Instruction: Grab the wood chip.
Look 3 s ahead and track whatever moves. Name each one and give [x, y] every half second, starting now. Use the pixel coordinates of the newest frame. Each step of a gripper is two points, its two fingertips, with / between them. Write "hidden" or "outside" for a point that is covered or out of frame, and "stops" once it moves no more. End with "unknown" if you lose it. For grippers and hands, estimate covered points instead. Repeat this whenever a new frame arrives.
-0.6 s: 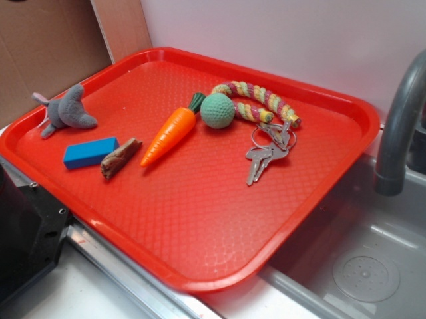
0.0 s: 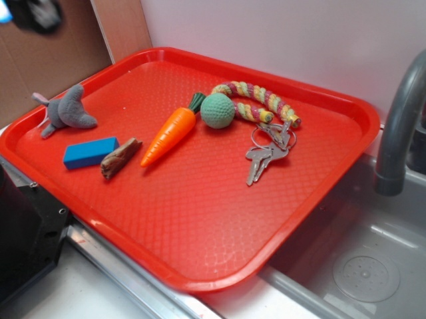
brown wood chip: [120, 158] [120, 158] [120, 158] [112, 146] [99, 125] [85, 104] [77, 92]
blue block: [91, 153] [91, 153] [91, 153] [93, 150] [97, 146] [100, 141] [102, 138]
robot's right gripper: [12, 23]/[53, 30] [59, 134]/[117, 125] [83, 164]/[136, 158] [93, 170]/[141, 170] [110, 161]/[146, 168] [109, 144]/[128, 149] [75, 53]/[89, 58]

